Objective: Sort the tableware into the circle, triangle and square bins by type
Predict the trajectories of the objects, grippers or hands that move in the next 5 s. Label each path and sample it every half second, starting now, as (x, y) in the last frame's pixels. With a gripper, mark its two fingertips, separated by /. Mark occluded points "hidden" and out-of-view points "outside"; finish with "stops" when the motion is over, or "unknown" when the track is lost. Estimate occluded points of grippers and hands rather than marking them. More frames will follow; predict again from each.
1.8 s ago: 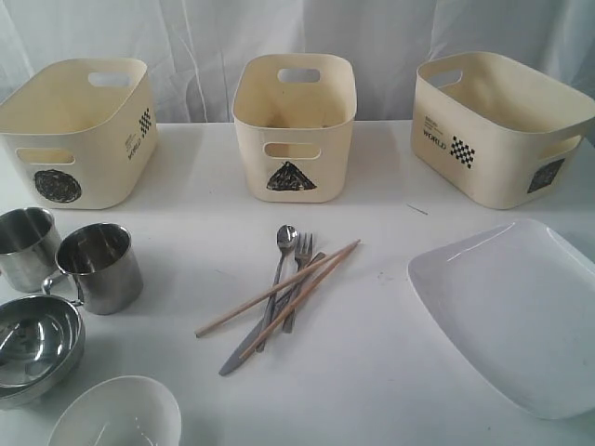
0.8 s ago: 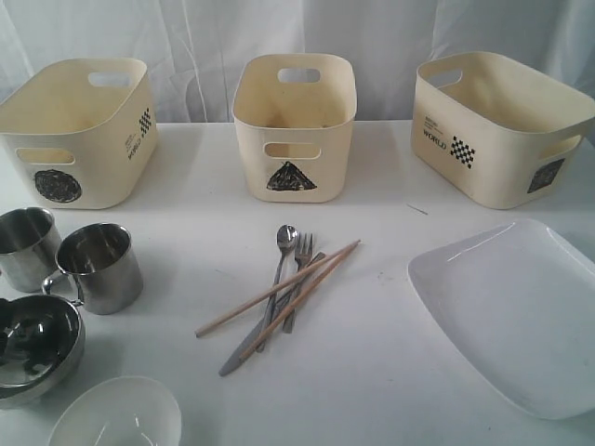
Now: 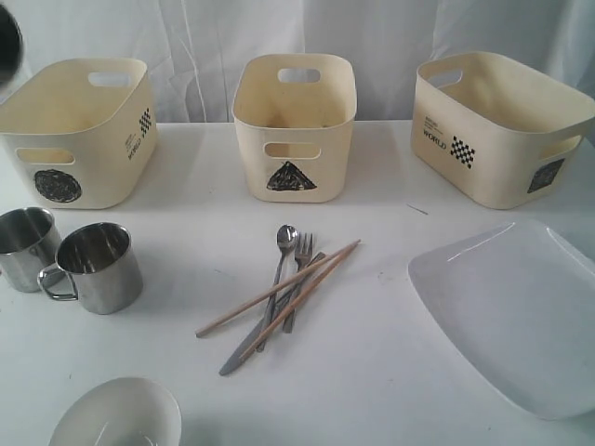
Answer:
steel bowl: (4, 45) (50, 88) (67, 114) (65, 128) (64, 143) (63, 146) (63, 146) (63, 146) (58, 151) stops
steel mug: (27, 250) (27, 250) (27, 250) (27, 250) (27, 250) (8, 150) (32, 50) (74, 91) (60, 131) stops
left gripper: outside (73, 111)/(65, 121) (65, 139)/(56, 149) (52, 185)/(40, 197) (40, 231)/(24, 245) outside (41, 41)/(33, 50) (75, 94)/(68, 104) (46, 80)/(43, 90) outside (91, 245)/(52, 249)

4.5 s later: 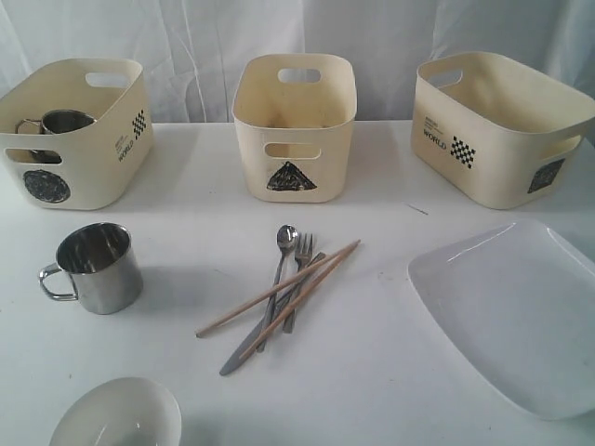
steel mug: (96, 269) (96, 269) (105, 246) hidden hidden (100, 112) stops
white bowl: (115, 420) (115, 420) (115, 420) (115, 420) (115, 420) (115, 420) (115, 420) (115, 420) (117, 421) (104, 377) (26, 76)
left gripper: outside (91, 245)/(52, 249) (91, 234)/(76, 246) outside outside (84, 54)/(58, 74) outside (68, 331)/(43, 350) (100, 400)/(66, 423) (83, 375)/(63, 396) outside

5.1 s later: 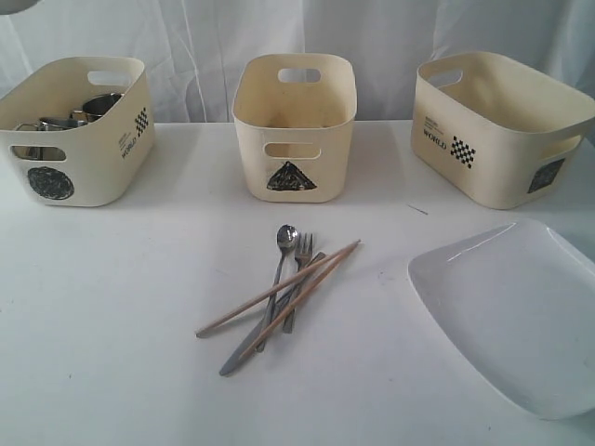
white bowl: (13, 2) (38, 42) (63, 82) (68, 97) (61, 96) stops

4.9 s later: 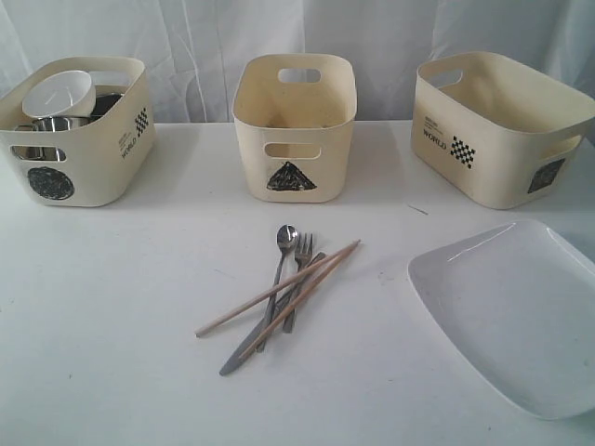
wooden chopstick: (277, 289) (277, 289) (277, 289) (277, 289) (277, 289) (277, 289) (277, 289) (275, 289) (275, 295) (283, 304) (296, 309)
wooden chopstick: (299, 300) (299, 300) (299, 300) (299, 300) (299, 300) (299, 300) (299, 300) (297, 295) (292, 291) (293, 296) (298, 301)
steel table knife: (271, 315) (271, 315) (271, 315) (271, 315) (271, 315) (271, 315) (271, 315) (271, 315) (271, 315) (267, 311) (260, 306)
right gripper: outside (495, 301)/(502, 313) (373, 295)/(382, 305) (278, 323)/(286, 332) (279, 312)/(304, 315) (271, 261)/(318, 259) (276, 274)/(319, 289) (277, 274)/(311, 290) (281, 276)/(302, 289) (287, 285)/(300, 293) (292, 285)/(303, 290)

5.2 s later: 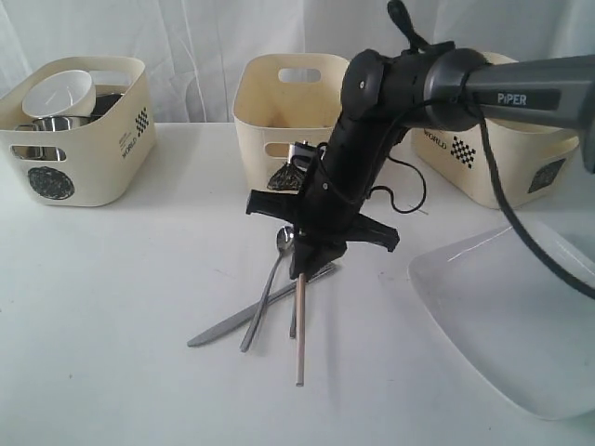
wooden chopstick: (300, 302) (241, 183) (258, 98) (299, 67) (298, 101) (297, 149) (297, 149) hidden hidden hidden hidden
wooden chopstick: (301, 297) (243, 186) (259, 102) (300, 69) (301, 101) (301, 147) (301, 147) hidden hidden hidden hidden
steel spoon: (269, 287) (269, 287) (269, 287) (269, 287) (269, 287) (269, 287) (269, 287) (269, 287) (269, 287) (269, 287) (254, 285)
right gripper: (294, 277)/(306, 280) (236, 161)/(248, 172) (261, 64)/(270, 75) (307, 29)/(314, 39) (298, 48)/(314, 63) (306, 51)/(315, 62) (294, 203)/(303, 208) (241, 264)/(254, 262) (250, 276)/(280, 272) (254, 279)/(291, 279) (247, 278)/(267, 279)

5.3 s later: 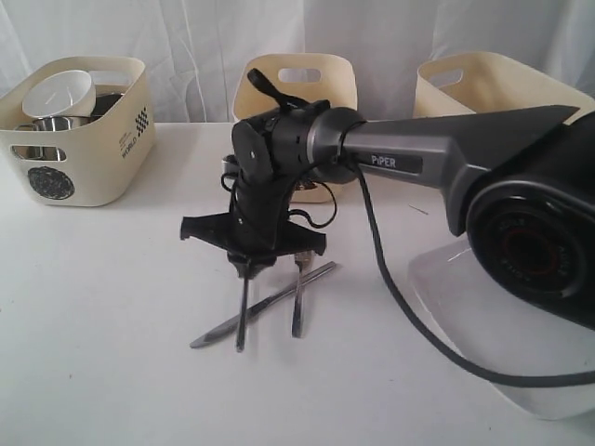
wooden chopstick: hidden (297, 149) (297, 149) (293, 150) (289, 151) (289, 156) (288, 165) hidden hidden hidden hidden
wooden chopstick: hidden (301, 147) (301, 147) (298, 149) (295, 151) (294, 155) (294, 165) hidden hidden hidden hidden
steel spoon: (245, 283) (230, 122) (281, 66) (290, 102) (283, 148) (288, 150) (288, 161) hidden hidden hidden hidden
cream bin with triangle mark: (295, 128) (295, 128) (295, 128) (290, 128) (285, 128) (287, 133) (288, 142) stops
right gripper: (242, 277)/(251, 278) (226, 108)/(234, 115) (281, 47)/(289, 56) (292, 50)/(305, 63) (282, 66)/(298, 82) (282, 98)/(291, 106) (301, 141)/(311, 144) (282, 208)/(291, 209) (266, 289)/(298, 288) (271, 306)/(308, 307) (277, 308)/(313, 308)

